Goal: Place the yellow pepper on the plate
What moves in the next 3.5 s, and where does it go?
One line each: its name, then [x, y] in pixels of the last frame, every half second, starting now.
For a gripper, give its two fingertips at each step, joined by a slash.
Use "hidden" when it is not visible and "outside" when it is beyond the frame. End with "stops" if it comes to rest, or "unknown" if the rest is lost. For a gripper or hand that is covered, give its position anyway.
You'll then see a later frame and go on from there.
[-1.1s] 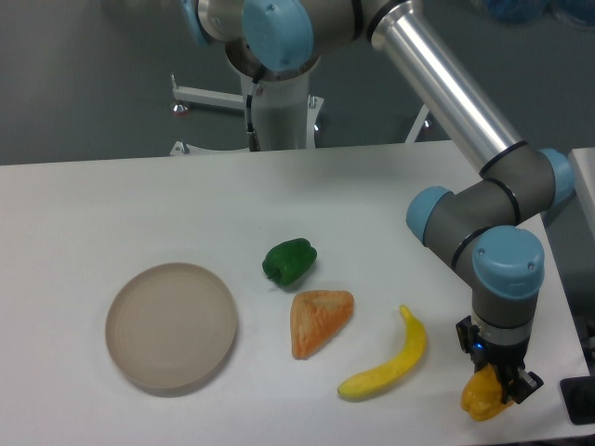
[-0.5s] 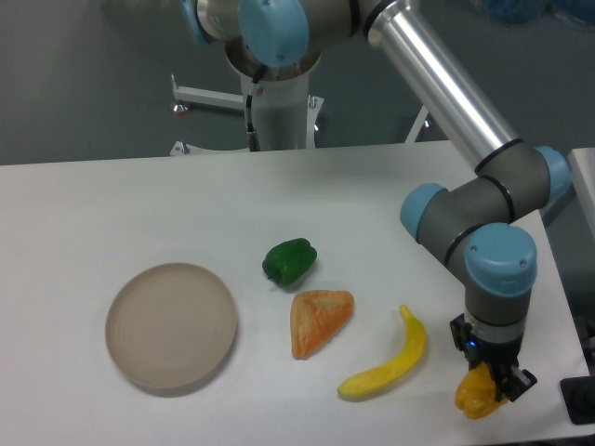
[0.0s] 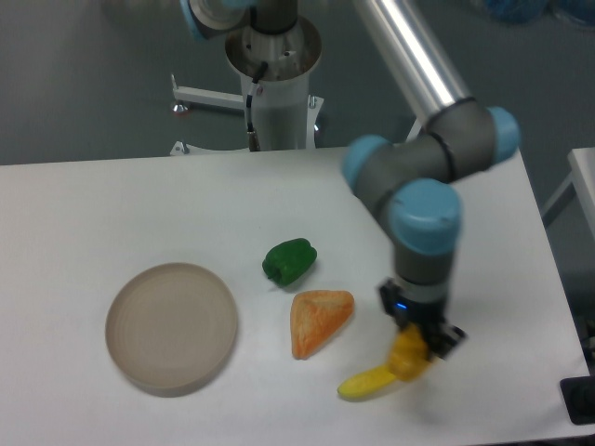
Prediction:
yellow pepper: [410, 353] [285, 316] [200, 305] [178, 305] [172, 308] stops
gripper: [433, 354]/[413, 338] [297, 309]/[277, 297] [211, 297]/[190, 287] [189, 299]/[170, 288] [185, 303]/[165, 292] [188, 305]/[162, 290] [194, 307]/[152, 284] [265, 307]/[222, 282]

